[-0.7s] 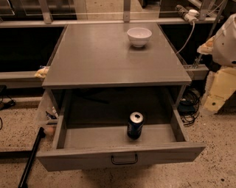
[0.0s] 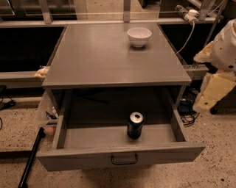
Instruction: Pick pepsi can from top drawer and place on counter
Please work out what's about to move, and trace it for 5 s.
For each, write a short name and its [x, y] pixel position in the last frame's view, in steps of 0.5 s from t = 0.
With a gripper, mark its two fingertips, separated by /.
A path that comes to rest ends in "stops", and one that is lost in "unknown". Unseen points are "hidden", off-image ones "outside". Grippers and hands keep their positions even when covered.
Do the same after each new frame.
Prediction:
robot gripper with yellow fingers: [197, 110]/[194, 59] [176, 103]/[176, 83] [163, 103]/[163, 96] [153, 107]/[153, 102] [149, 113]/[150, 105] [149, 119]/[150, 107] [148, 126]/[150, 109] [146, 136]/[150, 100] [142, 139]/[146, 97] [136, 138]/[141, 100] [133, 134]/[136, 105]

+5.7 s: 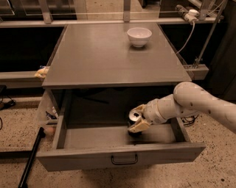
blue pepsi can: [135, 124] [134, 118] [131, 102] [129, 87] [126, 81] [125, 68] [125, 60] [125, 57] [125, 59] stops
robot gripper with yellow fingers: [129, 130]/[131, 112] [127, 124]/[129, 106] [124, 108]/[125, 90] [120, 94]/[122, 75] [117, 87]/[119, 69] [117, 73]/[119, 55] [117, 65]/[119, 47] [117, 61]/[119, 45] [117, 62]/[120, 46] stops

